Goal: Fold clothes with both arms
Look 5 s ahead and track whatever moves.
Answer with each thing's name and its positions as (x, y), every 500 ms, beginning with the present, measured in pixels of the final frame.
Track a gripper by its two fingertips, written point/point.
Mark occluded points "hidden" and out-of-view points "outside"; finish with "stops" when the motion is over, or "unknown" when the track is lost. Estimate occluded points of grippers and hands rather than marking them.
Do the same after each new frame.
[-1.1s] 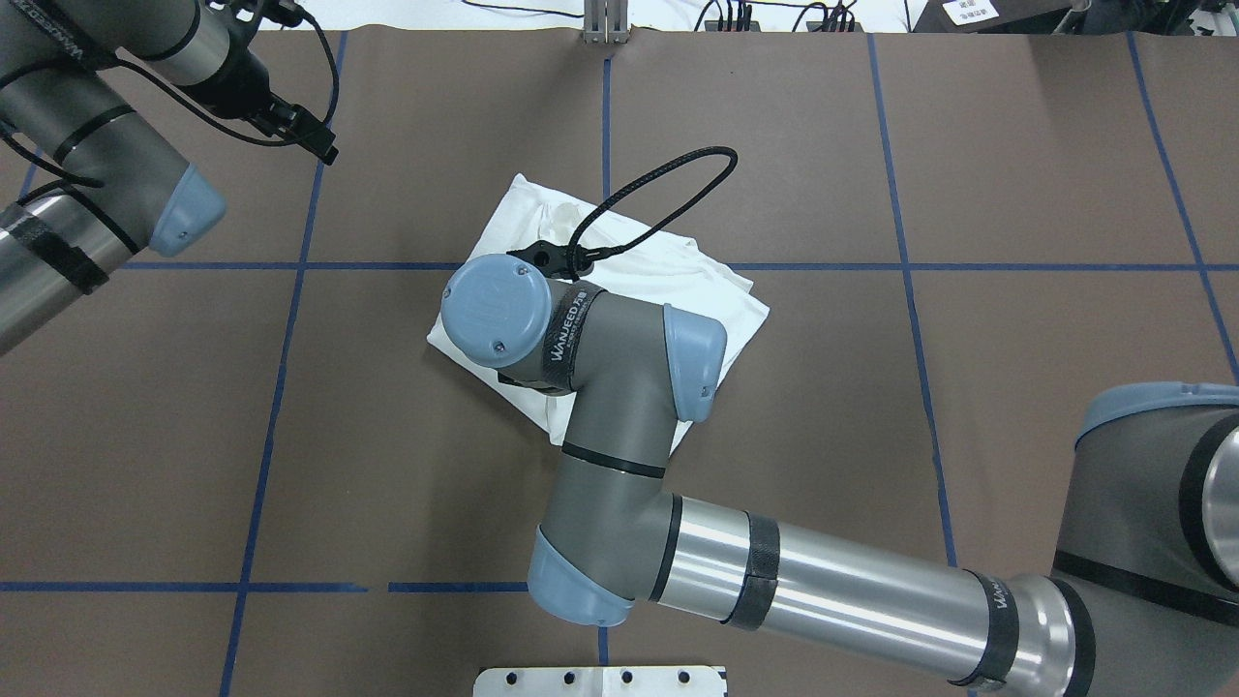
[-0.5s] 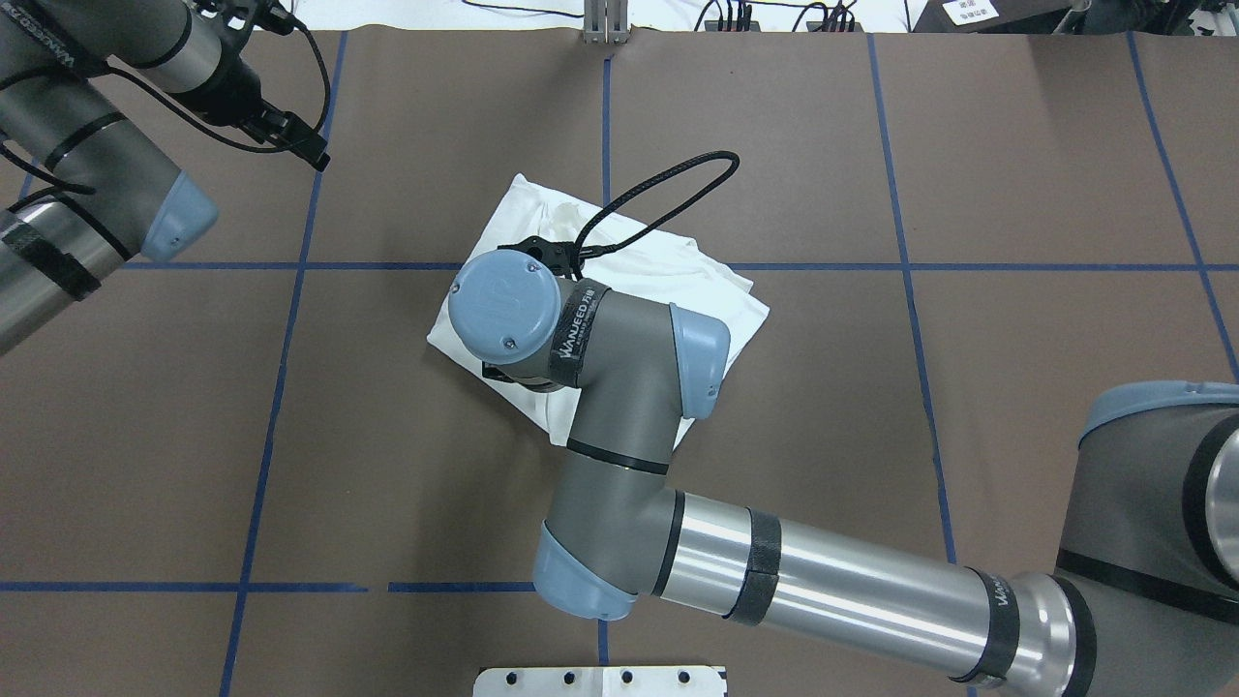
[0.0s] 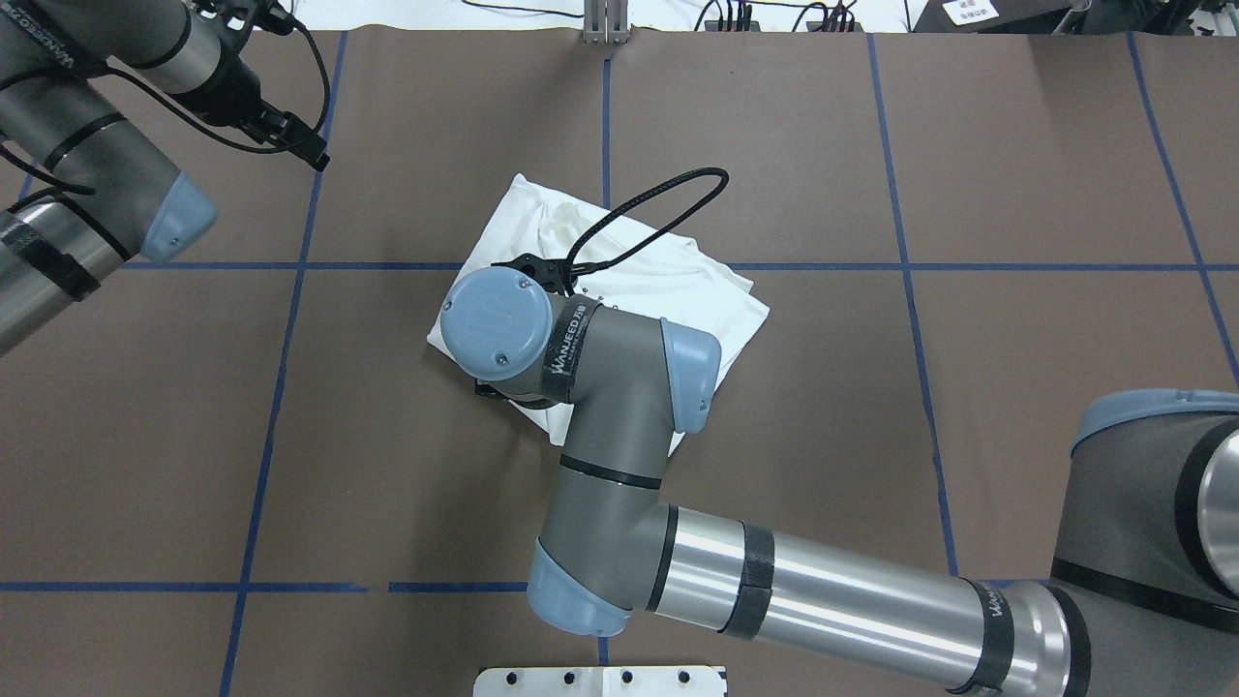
white shirt: (594, 318) (594, 318) (594, 318) (602, 315) (636, 302) (666, 288) (678, 283) stops
robot's left gripper: (270, 140)/(324, 166) (269, 140)/(323, 167) (266, 142)/(321, 169) (266, 143)/(321, 169) (267, 143)/(322, 169) (268, 141)/(323, 168) (269, 140)/(324, 166) (253, 131)/(309, 158) (105, 74)/(163, 112) outside outside
robot's right gripper: (535, 402)/(575, 399) (545, 414)/(573, 411) (567, 382)/(568, 382) (643, 287)/(644, 286) (738, 264)/(738, 264) (769, 243)/(769, 243) (748, 212)/(778, 203) (773, 166)/(841, 148) (944, 136)/(1011, 114) (1198, 202)/outside outside

